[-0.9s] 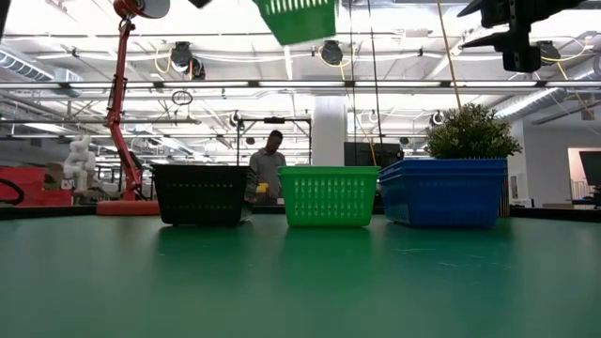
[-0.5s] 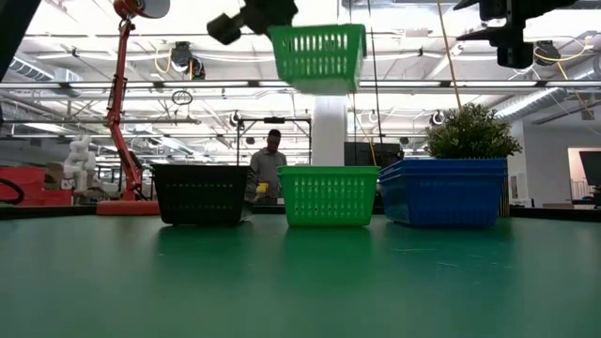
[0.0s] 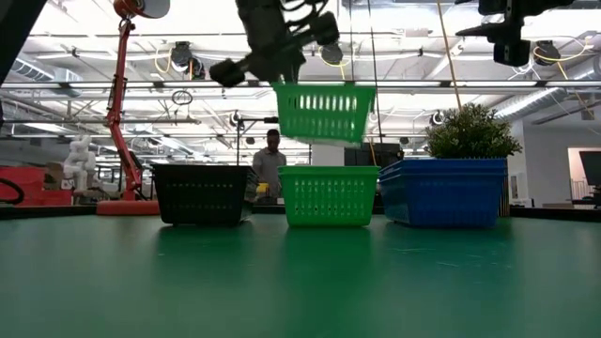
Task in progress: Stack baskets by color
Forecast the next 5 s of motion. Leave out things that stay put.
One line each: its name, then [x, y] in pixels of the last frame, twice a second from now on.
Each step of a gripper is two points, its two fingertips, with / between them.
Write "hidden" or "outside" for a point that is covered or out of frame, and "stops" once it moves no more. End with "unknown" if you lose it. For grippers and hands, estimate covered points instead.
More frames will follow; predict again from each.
green plastic basket: [324, 114] [326, 137] [328, 165] [330, 190] stops
robot's left gripper: [294, 109]/[295, 108] [296, 133]/[297, 133] [294, 144]/[296, 144] [288, 147]/[297, 144] [288, 87]/[295, 82] [282, 5]/outside outside outside outside [243, 23]/[243, 23] [235, 25]/[235, 25]
robot's right gripper: [453, 6]/[454, 35] [455, 4]/[455, 33] [457, 2]/[456, 31] [457, 1]/[456, 31] outside/[452, 25] outside outside outside outside [475, 22]/[475, 22] [474, 46]/[474, 46]

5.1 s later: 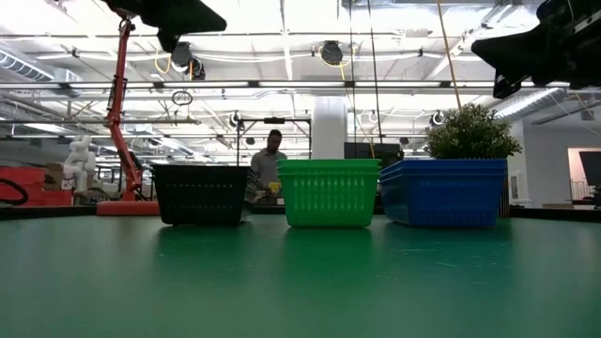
robot's left gripper: [229, 23]/[229, 23] [189, 19]/[188, 19] [153, 46]/[153, 46] [138, 50]/[138, 50] [131, 54]/[131, 54] [128, 68]/[128, 67] stops
robot's right gripper: [474, 46]/[474, 46] [471, 85]/[471, 85] [470, 72]/[470, 72] stops

